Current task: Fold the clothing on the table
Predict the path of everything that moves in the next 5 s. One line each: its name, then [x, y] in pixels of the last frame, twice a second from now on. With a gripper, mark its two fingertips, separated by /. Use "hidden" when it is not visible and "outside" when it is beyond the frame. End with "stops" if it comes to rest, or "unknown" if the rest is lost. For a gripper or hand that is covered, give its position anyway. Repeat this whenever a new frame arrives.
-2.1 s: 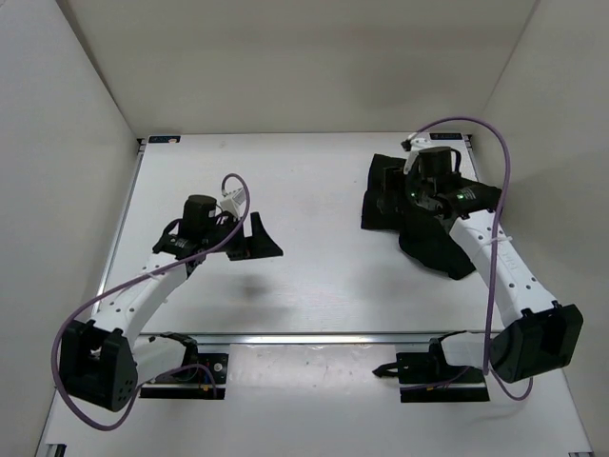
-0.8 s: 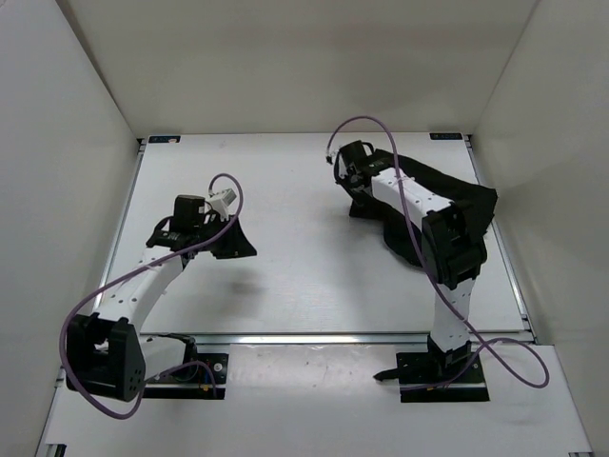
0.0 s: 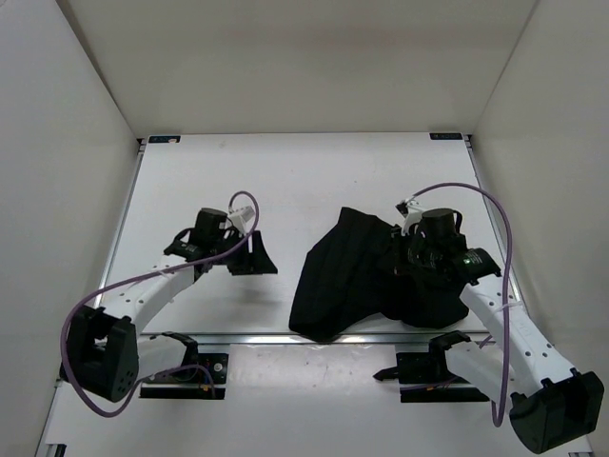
black pleated skirt: [376, 277] [378, 274] [381, 269] [341, 230] [311, 222] [314, 157] [323, 173] [326, 201] [326, 201] [326, 212] [322, 248]
robot's left gripper: [264, 272]/[279, 270] [280, 316]/[294, 313] [300, 299]/[300, 299] [252, 174]/[252, 174] [247, 152]/[247, 152] [239, 116]/[239, 116] [252, 280]/[265, 271] [241, 242]/[259, 234] [248, 237]/[258, 232] [255, 225]/[255, 225] [262, 282]/[262, 282]
robot's right gripper: [379, 264]/[379, 264] [377, 270]/[377, 270] [375, 268]/[375, 268] [398, 185]/[398, 185] [379, 168]/[379, 168] [375, 114]/[375, 114] [371, 252]/[388, 254] [362, 266]/[373, 271] [359, 262]/[365, 266] [373, 232]/[373, 232] [380, 290]/[380, 290]

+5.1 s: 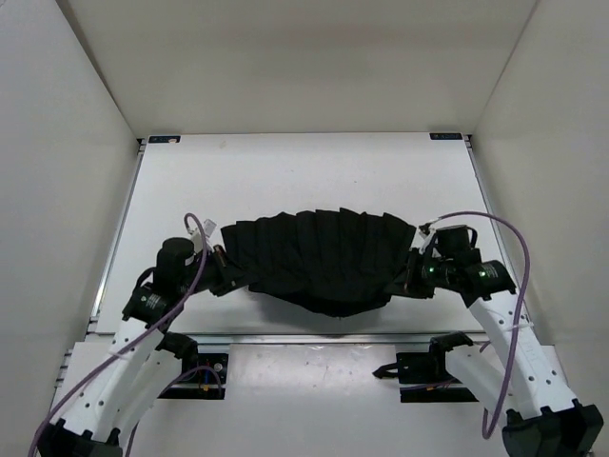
black pleated skirt: [321, 259] [313, 235] [313, 234] [313, 234] [313, 234] [313, 235] [314, 243] [318, 251] [318, 247] [315, 242] [315, 242]
robot's left gripper: [258, 277]/[258, 277] [237, 220]/[243, 207] [256, 196]/[264, 187] [255, 210]/[268, 204] [274, 209]/[277, 208] [263, 207]/[264, 206] [250, 230]/[251, 230] [251, 212]/[252, 212] [260, 227]/[260, 227] [247, 204]/[257, 198] [252, 240]/[261, 235]
robot's right gripper: [386, 290]/[386, 290] [380, 195]/[388, 201] [388, 213]/[397, 217] [368, 196]/[375, 196] [359, 205]/[360, 205] [371, 213]/[371, 213] [380, 242]/[380, 242] [382, 216]/[382, 216] [377, 210]/[377, 210] [381, 187]/[393, 190] [389, 242]/[402, 250]

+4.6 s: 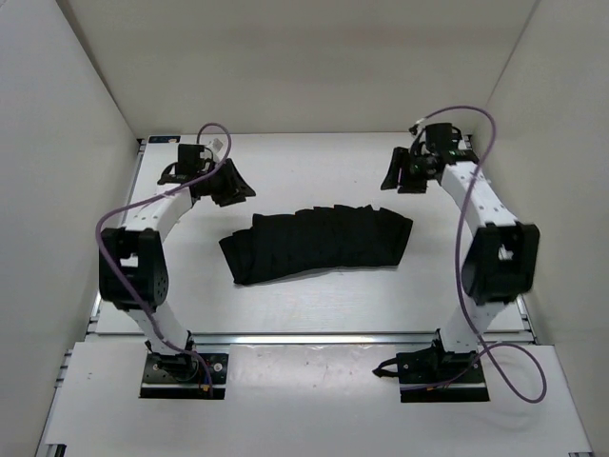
black pleated skirt: [315, 242] [315, 242] [312, 240] [306, 237] [288, 233] [278, 242] [276, 241] [290, 236] [300, 232] stops
robot's left gripper: [244, 198]/[254, 192] [256, 251]/[265, 246] [264, 259]/[274, 255] [252, 272]/[261, 269] [261, 267]/[269, 265] [261, 268]/[270, 265] [242, 264]/[252, 257] [254, 282]/[265, 279] [275, 266]/[284, 262] [287, 260]/[287, 260] [281, 262]/[285, 259]
robot's right gripper: [385, 188]/[398, 191] [387, 251]/[400, 260] [382, 258]/[392, 271] [380, 249]/[380, 249] [324, 194]/[324, 194] [268, 261]/[268, 261] [263, 267]/[263, 267] [298, 258]/[298, 258] [309, 257]/[309, 257] [298, 247]/[298, 247] [287, 269]/[287, 269]

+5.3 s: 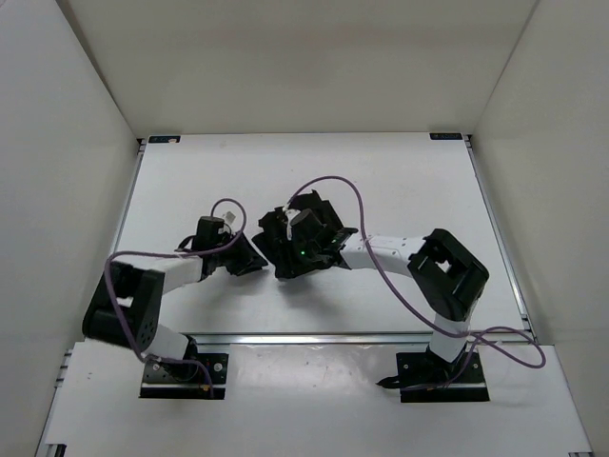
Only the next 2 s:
robot's left gripper: [262, 266]/[268, 262] [272, 231]/[277, 228] [297, 258]/[303, 255] [285, 242]/[307, 233] [261, 254]/[282, 249]
robot's right gripper: [278, 274]/[287, 270] [320, 215]/[320, 215] [322, 242]/[322, 242] [312, 228]/[316, 228] [355, 237]/[362, 238]

